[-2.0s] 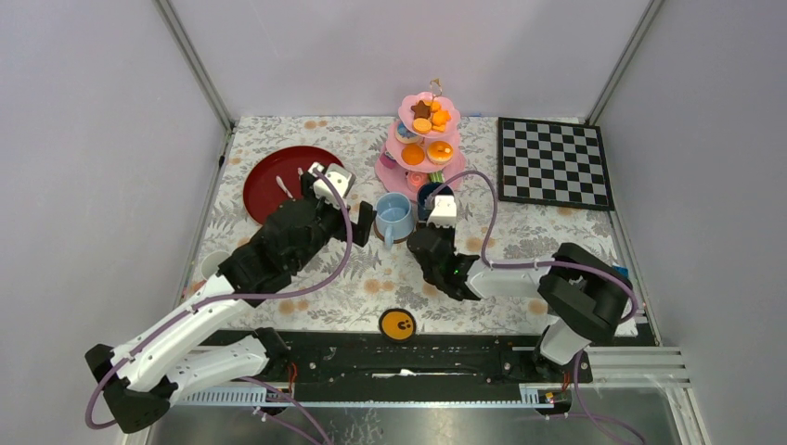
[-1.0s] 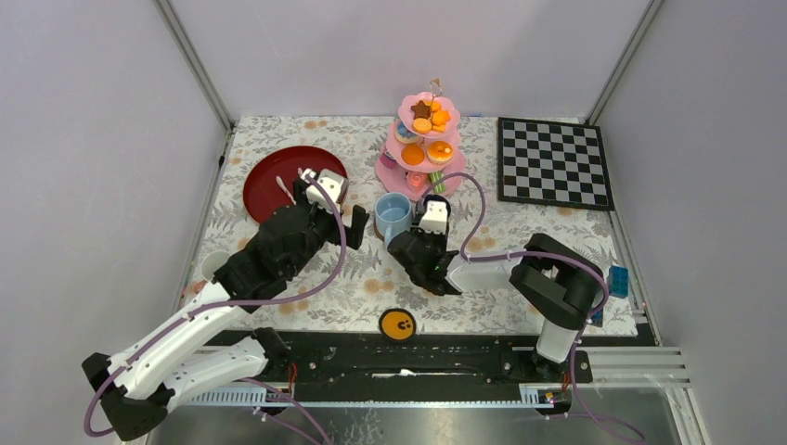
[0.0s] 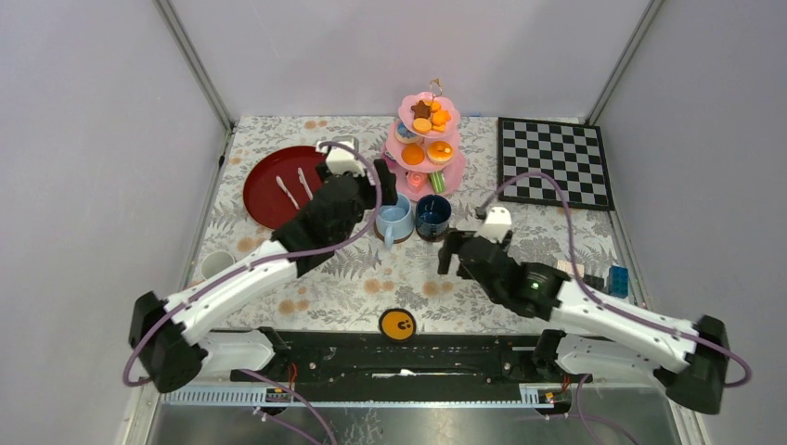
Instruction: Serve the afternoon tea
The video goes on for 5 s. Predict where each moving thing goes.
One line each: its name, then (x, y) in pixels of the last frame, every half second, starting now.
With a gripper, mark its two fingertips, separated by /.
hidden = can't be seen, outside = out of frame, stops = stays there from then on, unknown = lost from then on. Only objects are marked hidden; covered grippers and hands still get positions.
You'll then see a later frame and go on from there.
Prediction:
robot's left gripper: (356, 176)/(393, 174) (359, 169)/(394, 162) (351, 167)/(388, 163) (328, 182)/(367, 183) (320, 198)/(358, 199) (319, 200)/(357, 203) (326, 247)/(361, 250) (353, 312)/(380, 306) (372, 332)/(383, 324) (384, 339)/(393, 331) (388, 332)/(394, 327)
robot's right gripper: (440, 252)/(476, 252) (443, 278)/(479, 280) (417, 293)/(451, 288) (406, 294)/(438, 288) (385, 324)/(414, 308) (387, 311)/(411, 300) (403, 290)/(428, 282) (410, 297)/(436, 289) (409, 310)/(425, 305) (411, 312)/(429, 307) (415, 312)/(433, 307)

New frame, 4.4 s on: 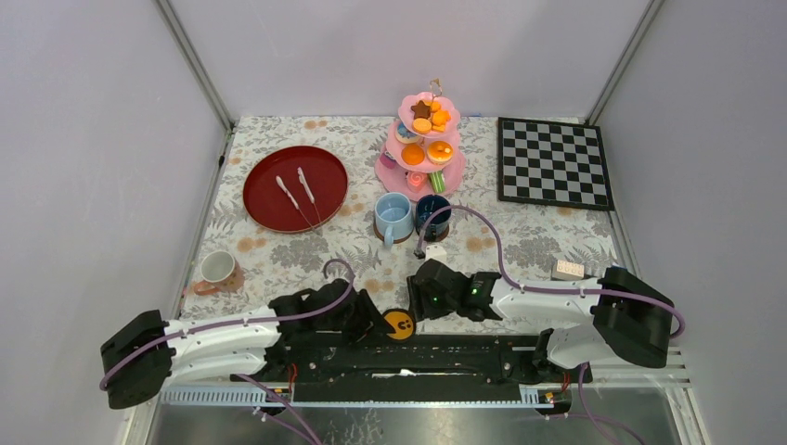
orange smiley coaster: (397, 325) (404, 321) (414, 316) (419, 312) (419, 312) (421, 312) (426, 310) (442, 302) (473, 280) (486, 266) hidden
robot's left gripper: (383, 338)/(394, 330) (386, 334)/(393, 328) (412, 320)/(419, 314) (371, 304)/(396, 295) (339, 248)/(375, 250) (325, 238)/(362, 245) (327, 236)/(364, 244) (327, 236)/(364, 244) (326, 233)/(363, 241) (322, 227)/(360, 235) (327, 225)/(364, 233)
robot's right gripper: (410, 312)/(427, 307) (413, 311)/(431, 306) (418, 306)/(438, 301) (418, 317)/(449, 306) (399, 321)/(432, 308) (402, 318)/(436, 308) (410, 314)/(445, 309) (425, 298)/(458, 299) (457, 261)/(489, 267) (469, 252)/(502, 258) (479, 281)/(512, 290)

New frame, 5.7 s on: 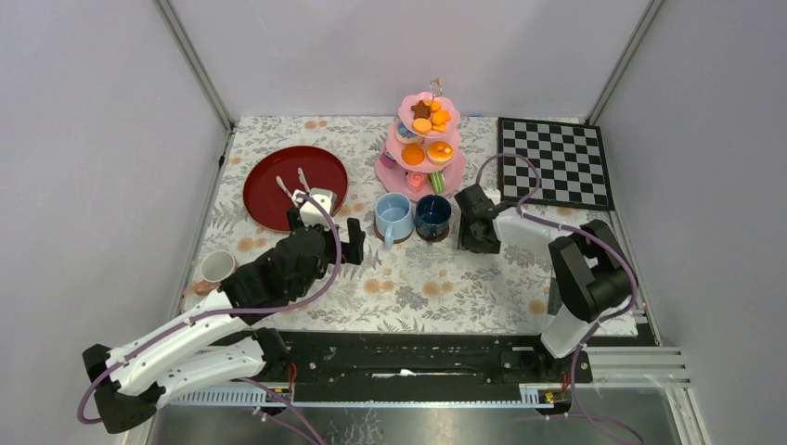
pink floral mug: (219, 270) (219, 270) (219, 270) (219, 270) (219, 270) (206, 272) (190, 274) (176, 275) hidden hidden hidden
robot's left gripper: (325, 224)/(363, 231) (325, 223)/(363, 230) (320, 206)/(357, 204) (234, 225)/(261, 200) (227, 254)/(237, 226) (227, 248)/(241, 217) (177, 246)/(194, 212) (180, 276)/(196, 243) (174, 285)/(190, 254) (179, 289)/(196, 260) (193, 281)/(207, 260)
robot's right gripper: (466, 249)/(486, 251) (460, 234)/(480, 235) (463, 245)/(495, 245) (454, 253)/(484, 251) (453, 257)/(482, 255) (453, 258)/(482, 256) (445, 261)/(473, 259) stops

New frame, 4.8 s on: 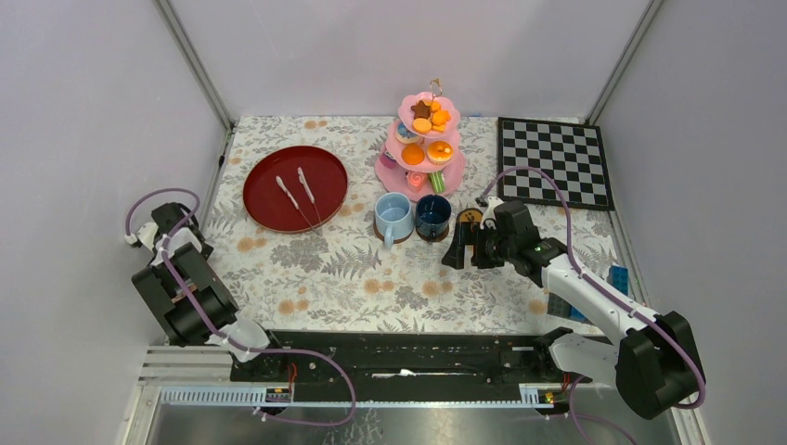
pink floral mug: hidden hidden hidden hidden (338, 218) (353, 218) (358, 230) (374, 232) (434, 219) (483, 220) (477, 218)
robot's left gripper: (188, 285)/(200, 265) (221, 276)/(236, 255) (254, 253)/(274, 236) (285, 252)/(306, 239) (323, 228)/(339, 224) (340, 226)/(351, 224) (351, 235)/(356, 229) (358, 239)/(360, 232) (335, 192)/(353, 195) (344, 201)/(366, 206) (347, 209)/(369, 216)
robot's right gripper: (443, 261)/(470, 259) (443, 260)/(471, 259) (445, 260)/(474, 259) (445, 261)/(474, 259) (428, 218)/(451, 217) (379, 208)/(388, 220) (369, 233)/(372, 231) (366, 245)/(366, 244) (435, 215)/(438, 215) (474, 213)/(477, 213) (461, 213)/(464, 214)

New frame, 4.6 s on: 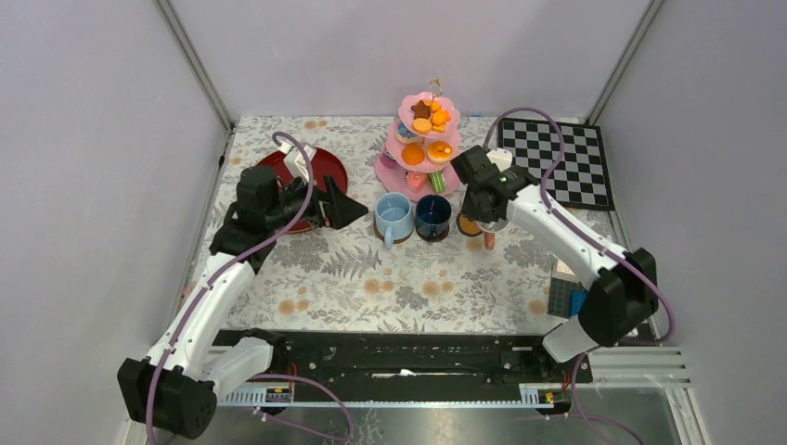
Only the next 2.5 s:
pink floral mug: (489, 220) (476, 218) stops
robot's left gripper: (346, 203)/(368, 208) (347, 209)/(369, 216) (348, 212)/(371, 219) (350, 213)/(372, 219) (343, 196)/(368, 201) (312, 162)/(342, 168)
robot's right gripper: (473, 215)/(476, 216) (461, 213)/(464, 214) (461, 212)/(464, 213) (454, 206)/(472, 212) (478, 167)/(517, 175) (567, 176)/(613, 182)

